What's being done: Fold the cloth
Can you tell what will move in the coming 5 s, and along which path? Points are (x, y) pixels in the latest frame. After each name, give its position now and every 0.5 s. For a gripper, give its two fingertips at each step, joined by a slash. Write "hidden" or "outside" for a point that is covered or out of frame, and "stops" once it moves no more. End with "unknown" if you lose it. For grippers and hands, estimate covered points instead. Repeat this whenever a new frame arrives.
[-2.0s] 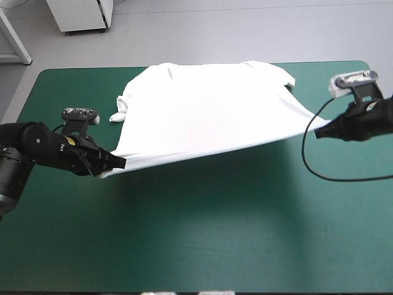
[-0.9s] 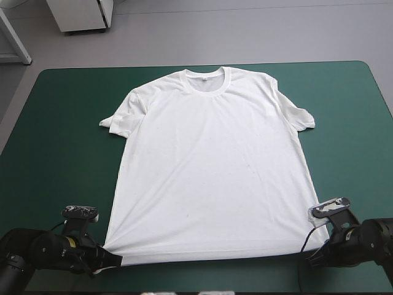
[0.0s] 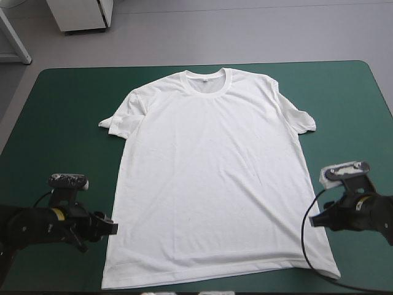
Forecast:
white T-shirt: (214, 179) (214, 179) (214, 179) (214, 179) (214, 179) (214, 179) (214, 171) (212, 154) (209, 132) (207, 103) (205, 65)
left gripper: (117, 230)/(112, 222) (141, 161)/(130, 166) (145, 150)/(132, 159) (146, 151)/(131, 161) (146, 152)/(130, 163) (147, 152)/(128, 162) (143, 138)/(128, 146) (131, 111)/(124, 113) (113, 88)/(108, 85) (103, 64)/(96, 61) (118, 28)/(110, 25)
right gripper: (310, 222)/(324, 208) (290, 154)/(307, 158) (283, 136)/(301, 142) (280, 135)/(298, 142) (277, 141)/(293, 149) (272, 144)/(290, 153) (273, 129)/(291, 137) (282, 102)/(297, 105) (299, 82)/(307, 82) (306, 51)/(314, 49) (297, 20)/(305, 18)

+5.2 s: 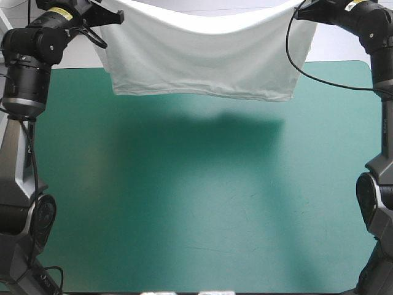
white T-shirt: (206, 50) (211, 87) (213, 110) (215, 135) (215, 159) (214, 163) stops
left gripper: (123, 17)/(115, 15) (138, 59)/(133, 59) (137, 103)/(128, 106) (134, 149)/(123, 155) (130, 189)/(115, 198) (124, 187)/(111, 190) (123, 165)/(111, 167) (129, 161)/(114, 168) (133, 157)/(116, 169) (140, 141)/(123, 152) (163, 144)/(146, 154)
right gripper: (294, 14)/(302, 12) (289, 58)/(297, 59) (291, 106)/(300, 108) (293, 154)/(304, 158) (293, 190)/(307, 197) (293, 189)/(310, 196) (291, 177)/(309, 182) stops

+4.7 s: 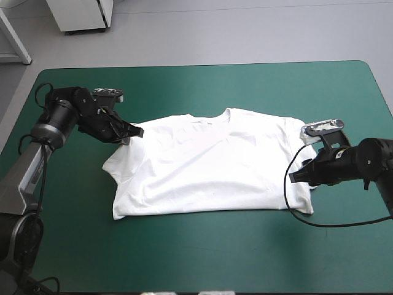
left gripper: (143, 133)/(128, 143) (172, 149)/(155, 160) (171, 148)/(154, 158) (163, 135)/(151, 141) (154, 126)/(144, 121) (149, 123)/(140, 112) (147, 123)/(138, 112) (145, 124)/(136, 111) (143, 124)/(135, 111) (138, 126)/(133, 113) (117, 141)/(113, 126)
right gripper: (290, 178)/(308, 183) (290, 178)/(308, 183) (291, 176)/(309, 181) (296, 166)/(314, 170) (292, 153)/(310, 160) (294, 147)/(310, 157) (283, 145)/(300, 156) (273, 143)/(290, 154) (256, 151)/(274, 162) (251, 147)/(269, 158) (267, 137)/(284, 145)

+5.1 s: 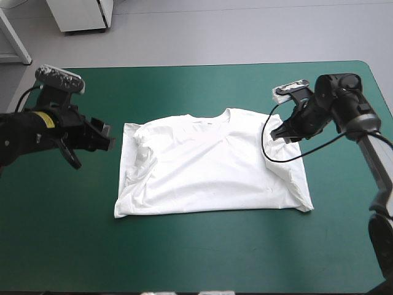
white T-shirt: (213, 163) (213, 163) (213, 163) (213, 163) (213, 163) (213, 163) (213, 163) (211, 164) (207, 166) (207, 155) (207, 154)
left gripper: (113, 144)/(109, 128) (116, 198)/(110, 184) (126, 212)/(117, 203) (136, 210)/(121, 208) (146, 209)/(126, 213) (149, 208)/(127, 214) (149, 208)/(128, 214) (141, 209)/(122, 214) (132, 199)/(121, 200) (140, 157)/(128, 158) (147, 154)/(135, 154)
right gripper: (271, 135)/(287, 142) (304, 172)/(322, 175) (309, 191)/(327, 194) (303, 197)/(320, 201) (296, 203)/(314, 208) (287, 201)/(305, 209) (279, 199)/(299, 208) (280, 194)/(301, 202) (283, 180)/(304, 187) (270, 140)/(288, 143) (264, 133)/(282, 139)

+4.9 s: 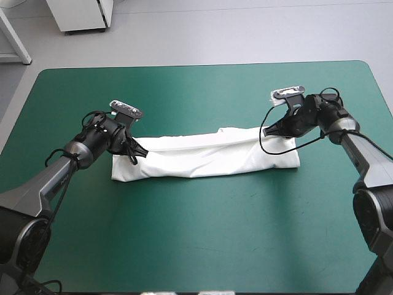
white T-shirt: (207, 154) (207, 154) (207, 154) (207, 154) (207, 154) (207, 154) (207, 154) (206, 154) (205, 153) (202, 147) (201, 143)
left gripper: (147, 154)/(135, 155) (148, 150)/(135, 151) (150, 134)/(135, 139) (183, 144)/(172, 144) (202, 153)/(190, 153) (208, 159)/(196, 161) stops
right gripper: (263, 132)/(282, 138) (265, 137)/(285, 143) (280, 128)/(298, 134) (310, 121)/(328, 127) (306, 138)/(323, 147) (289, 141)/(303, 152) (286, 134)/(291, 148) (281, 132)/(282, 148) (272, 133)/(276, 149) (271, 119)/(273, 134) (272, 109)/(272, 121)

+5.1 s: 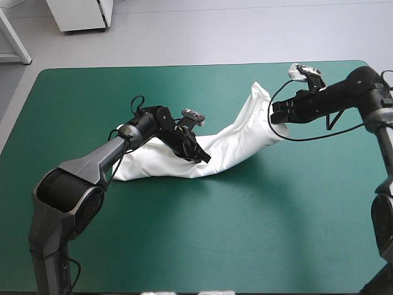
white T-shirt: (201, 143) (200, 140) (195, 141) (183, 146) (170, 151) (165, 153) (165, 153) (165, 154) (165, 154) (171, 153) (216, 142)
left gripper: (209, 160)/(197, 162) (209, 159)/(197, 162) (174, 128)/(165, 128) (141, 114)/(134, 112) (110, 105)/(104, 102) (96, 103)/(88, 96) (93, 106)/(81, 94) (84, 120)/(69, 100) (85, 121)/(70, 101) stops
right gripper: (272, 108)/(272, 120) (271, 101)/(269, 112) (257, 102)/(254, 112) (214, 114)/(211, 123) (164, 128)/(162, 136) (157, 128)/(157, 136) (175, 120)/(177, 127) (214, 115)/(215, 127) (201, 135)/(202, 150) (200, 141)/(207, 154) (241, 130)/(252, 142)

